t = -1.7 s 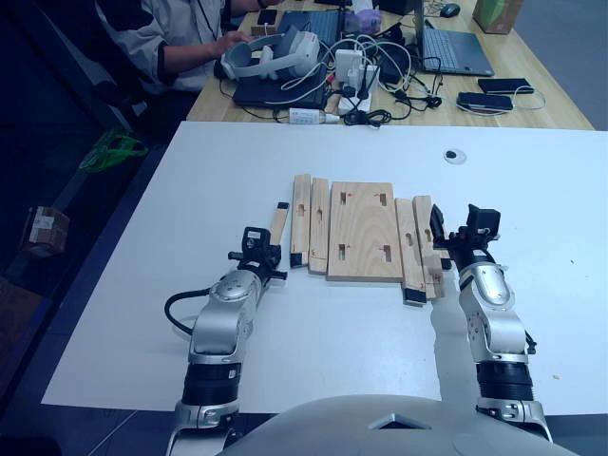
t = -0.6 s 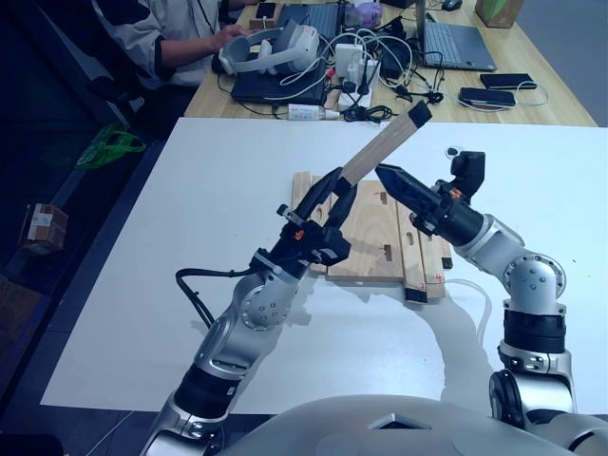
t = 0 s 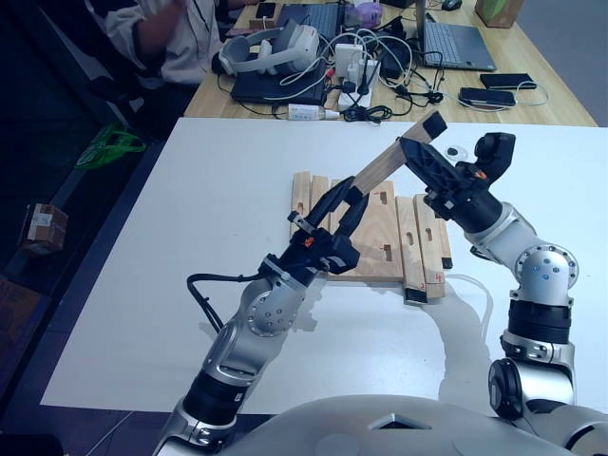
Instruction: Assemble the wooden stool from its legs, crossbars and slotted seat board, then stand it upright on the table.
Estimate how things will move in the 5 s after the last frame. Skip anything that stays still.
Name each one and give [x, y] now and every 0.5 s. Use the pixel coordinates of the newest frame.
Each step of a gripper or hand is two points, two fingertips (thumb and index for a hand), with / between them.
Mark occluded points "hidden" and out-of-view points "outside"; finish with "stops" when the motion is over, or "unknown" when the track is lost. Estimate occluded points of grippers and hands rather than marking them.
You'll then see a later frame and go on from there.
short wooden crossbar with black ends: [394, 159] [418, 163] [443, 167] [466, 204] [461, 207] [456, 210] [452, 212] [449, 214] [447, 215] stops
left gripper: [352, 177]/[369, 194] [291, 168]/[315, 181] [229, 160]/[262, 167] [203, 172]/[235, 170] [207, 179]/[237, 176] [211, 185]/[240, 182] stops
right gripper: [400, 139]/[405, 144] [423, 148]/[428, 148] [446, 157]/[452, 152] [467, 195]/[477, 198] [462, 197]/[471, 200] [456, 200]/[466, 202] [451, 202]/[461, 204] [446, 205]/[457, 205] [443, 206]/[454, 205] stops
hand on the left: [181, 2]/[187, 0] [203, 2]/[213, 6] [226, 2]/[238, 11] [274, 0]/[284, 0] [270, 0]/[280, 0] stops

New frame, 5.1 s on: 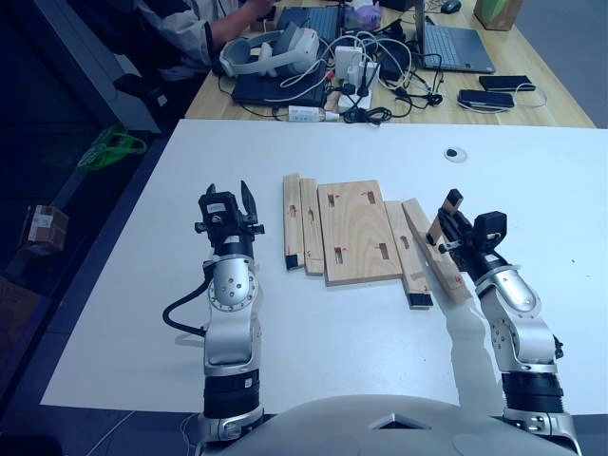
short wooden crossbar with black ends: [444, 218] [446, 216] [445, 204] [455, 170] [453, 176] [444, 201] stops
plain slotted wooden leg: [436, 250] [435, 248] [432, 237] [438, 207] [437, 211] [430, 231] stops
left gripper: [213, 183]/[243, 180] [251, 198]/[279, 200] [270, 203]/[295, 207] [271, 202]/[296, 206] [267, 199]/[294, 203] [265, 198]/[293, 201] [266, 200]/[294, 203] [268, 196]/[295, 200] [269, 193]/[295, 198] [266, 193]/[294, 197] [262, 189]/[289, 193]
right gripper: [439, 209]/[451, 208] [442, 207]/[454, 206] [441, 194]/[453, 194] [457, 149]/[469, 147] [450, 174]/[461, 171] [434, 197]/[444, 194] [438, 141]/[449, 139] [427, 141]/[437, 138] [416, 140]/[426, 138] [447, 67]/[457, 65] [409, 174]/[417, 170]

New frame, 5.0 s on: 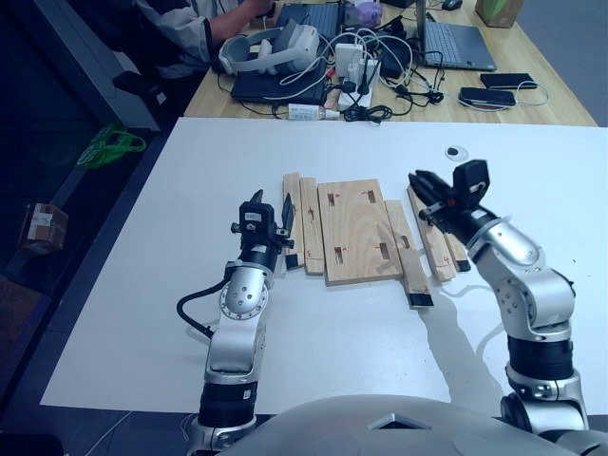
left gripper: [262, 189]/[289, 193] [267, 195]/[294, 199] [269, 211]/[295, 213] [270, 223]/[295, 225] [264, 224]/[289, 225] [261, 225]/[285, 224] [268, 226]/[292, 226] [275, 222]/[300, 225] [277, 221]/[302, 223] [279, 220]/[304, 222] [282, 223]/[306, 228]
right gripper: [409, 174]/[417, 170] [424, 206]/[432, 204] [429, 221]/[438, 219] [434, 233]/[443, 231] [438, 232]/[446, 230] [440, 231]/[449, 229] [438, 230]/[447, 229] [433, 228]/[443, 226] [428, 228]/[437, 226] [423, 223]/[430, 220] [420, 229]/[429, 227]

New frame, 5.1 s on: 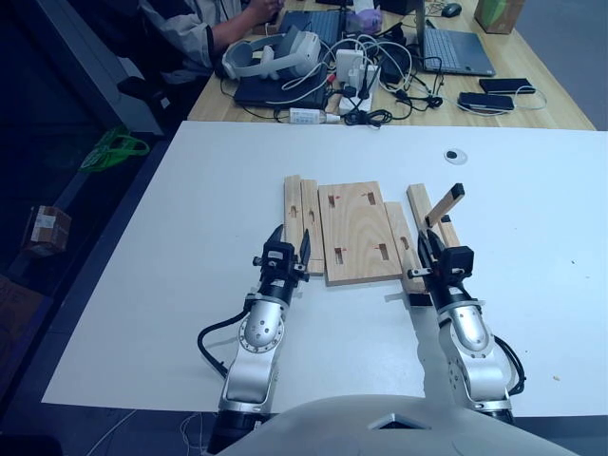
short wooden crossbar with black ends: [445, 204] [445, 204] [458, 214] [472, 223] [478, 226] [475, 204] [454, 135] [402, 104] [371, 115] [337, 98] [321, 125]
plain slotted wooden leg: [428, 233] [428, 233] [436, 230] [444, 227] [447, 226] [441, 212] [412, 165] [366, 152] [348, 161] [326, 147] [293, 151]
left gripper: [283, 224]/[307, 229] [281, 216]/[306, 219] [276, 212]/[304, 214] [272, 208]/[303, 210] [270, 207]/[302, 209] [268, 204]/[300, 205] [279, 148]/[296, 146] [294, 114]/[300, 108] [302, 126]/[309, 118] [276, 123]/[283, 116] [255, 126]/[265, 119]
right gripper: [420, 231]/[429, 229] [426, 214]/[434, 213] [450, 192]/[462, 191] [475, 170]/[490, 170] [456, 208]/[477, 205] [443, 228]/[461, 223] [431, 193]/[444, 184] [393, 187]/[402, 173] [377, 196]/[383, 182] [372, 215]/[384, 191] [375, 211]/[399, 181]

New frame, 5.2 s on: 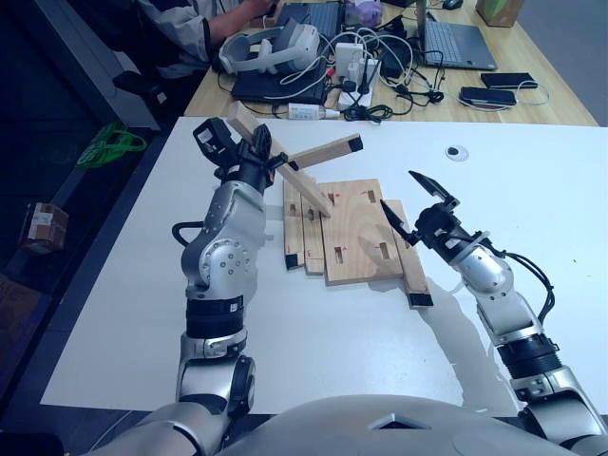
short wooden crossbar with black ends: [325, 152] [327, 146] [323, 145] [324, 145] [322, 145] [307, 148] [323, 165] stops
plain slotted wooden leg: [281, 160] [284, 148] [281, 152] [282, 153] [280, 149] [270, 159] [278, 155] [274, 158] stops
plain slotted wooden leg: [312, 226] [312, 226] [312, 226] [307, 226] [295, 227] [286, 228] [278, 229] stops
slotted wooden leg with black tip: [294, 221] [294, 221] [294, 221] [289, 221] [277, 222] [267, 223] [260, 224] stops
slotted wooden seat board: [357, 232] [357, 232] [357, 232] [352, 231] [342, 231] [334, 233] [321, 244] stops
left gripper: [254, 132]/[266, 124] [261, 120]/[273, 113] [254, 127]/[265, 119] [255, 127]/[267, 120] [255, 117]/[269, 111] [240, 126]/[254, 120] [264, 123]/[279, 121] [228, 106]/[249, 103] [122, 37]/[164, 31] [198, 152]/[234, 150] [257, 244]/[289, 244]
right gripper: [380, 199]/[409, 171] [375, 201]/[405, 174] [378, 201]/[407, 174] [378, 199]/[407, 174] [379, 196]/[410, 171] [382, 192]/[414, 168] [384, 190]/[416, 166] [386, 189]/[419, 166] [391, 191]/[423, 170] [396, 192]/[428, 177] [400, 193]/[433, 183]

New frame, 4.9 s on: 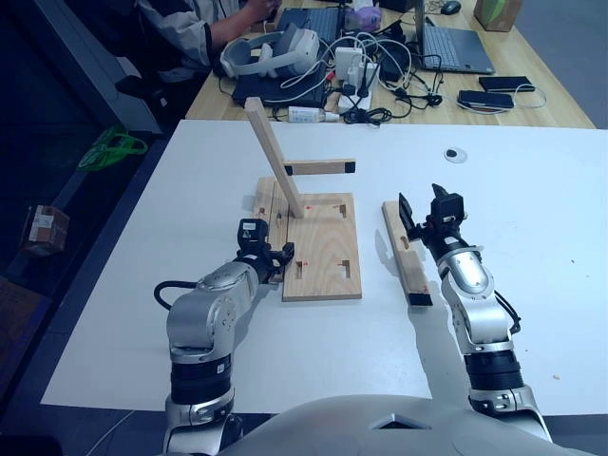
plain slotted wooden leg: [276, 229] [277, 230] [277, 230] [275, 226] [263, 208] [167, 76] [206, 82] [245, 180] [227, 191] [228, 220] [227, 227]
slotted wooden leg with black tip: [258, 224] [256, 225] [254, 225] [250, 223] [250, 223] [250, 223] [257, 225] [266, 228] [265, 228] [273, 230] [274, 231]
left gripper: [258, 244]/[291, 244] [253, 244]/[285, 245] [252, 246]/[284, 248] [261, 249]/[289, 251] [249, 231]/[273, 233] [157, 122]/[192, 123] [143, 0]/[214, 0] [168, 47]/[232, 48] [197, 165]/[231, 169] [215, 210]/[248, 226] [222, 216]/[255, 229]
right gripper: [400, 193]/[432, 183] [401, 192]/[434, 183] [401, 192]/[434, 183] [401, 191]/[434, 182] [401, 190]/[433, 181] [409, 184]/[442, 177] [421, 126]/[439, 130] [414, 124]/[426, 126] [401, 142]/[418, 145] [400, 152]/[420, 155] [400, 156]/[421, 159]
hand on the left: [272, 0]/[281, 2] [272, 0]/[281, 3] [272, 0]/[281, 2] [272, 0]/[281, 1] [271, 0]/[280, 0] [270, 0]/[279, 0] [268, 0]/[278, 0] [257, 3]/[267, 7] [230, 11]/[241, 24] [224, 22]/[235, 34] [203, 87]/[205, 100]

